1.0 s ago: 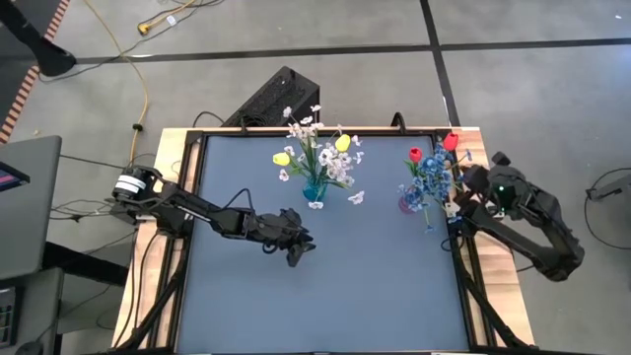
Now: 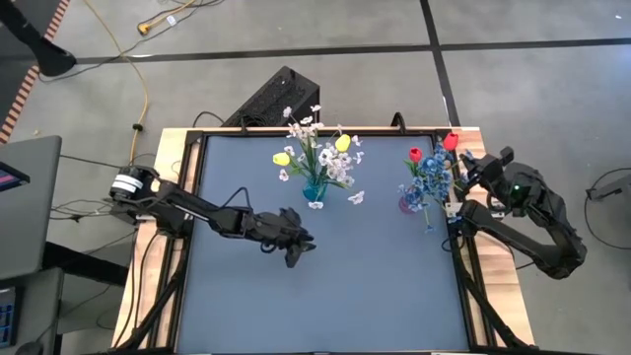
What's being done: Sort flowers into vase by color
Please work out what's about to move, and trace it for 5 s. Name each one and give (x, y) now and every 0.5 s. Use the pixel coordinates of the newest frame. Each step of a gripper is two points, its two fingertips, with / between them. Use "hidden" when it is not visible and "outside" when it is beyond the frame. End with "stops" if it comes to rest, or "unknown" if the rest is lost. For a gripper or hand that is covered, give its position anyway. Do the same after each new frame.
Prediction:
robot's left gripper: (313, 240)/(316, 247) (295, 220)/(296, 227) (269, 203)/(271, 210) (260, 198)/(262, 205) (259, 197)/(261, 204) (252, 195)/(253, 202) (246, 196)/(246, 203) stops
robot's right gripper: (460, 155)/(460, 155) (458, 158)/(458, 158) (460, 157)/(460, 157) (457, 170)/(457, 170) (459, 167)/(459, 167) (459, 166)/(459, 166) stops

